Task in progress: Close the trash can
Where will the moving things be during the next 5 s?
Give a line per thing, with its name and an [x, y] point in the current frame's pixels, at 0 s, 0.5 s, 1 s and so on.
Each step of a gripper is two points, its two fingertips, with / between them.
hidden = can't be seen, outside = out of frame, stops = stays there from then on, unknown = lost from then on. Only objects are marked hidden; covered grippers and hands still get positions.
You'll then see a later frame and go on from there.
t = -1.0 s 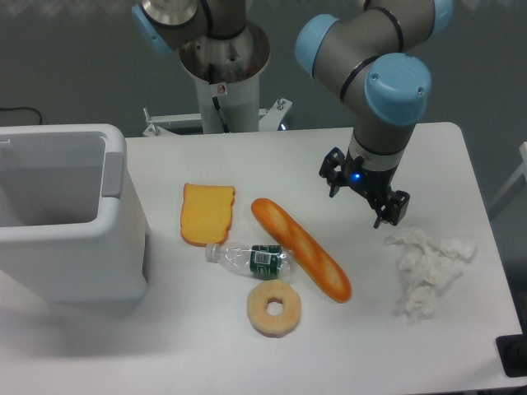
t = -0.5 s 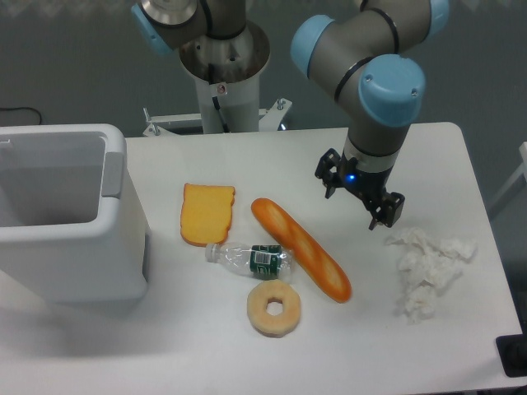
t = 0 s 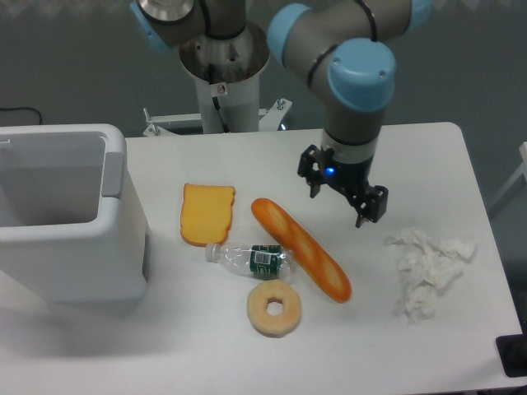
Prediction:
gripper: [361, 221]/[319, 193] [316, 212]/[271, 188] [226, 173]/[176, 154] [134, 149]/[81, 125] [43, 121]/outside outside outside outside outside outside [17, 132]/outside

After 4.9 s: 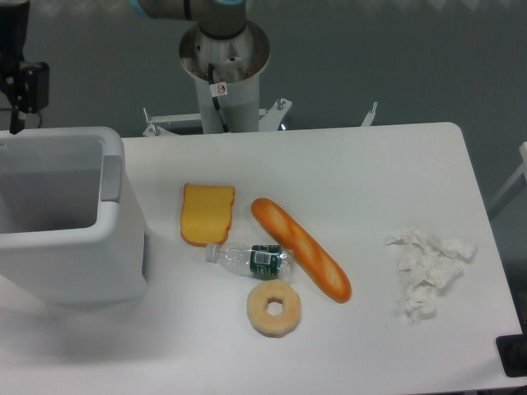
white trash can lid: hidden hidden [2, 119] [18, 160] [33, 173] [41, 176] [45, 178] stops
gripper: [13, 132]/outside [18, 127]/outside [44, 135]/outside [87, 153]/[20, 133] [122, 172]/[58, 157] [141, 188]/[79, 176] [151, 196]/[90, 185] [156, 199]/[96, 189] [156, 198]/[95, 188] [198, 194]/[135, 184] [324, 187]/[265, 176]

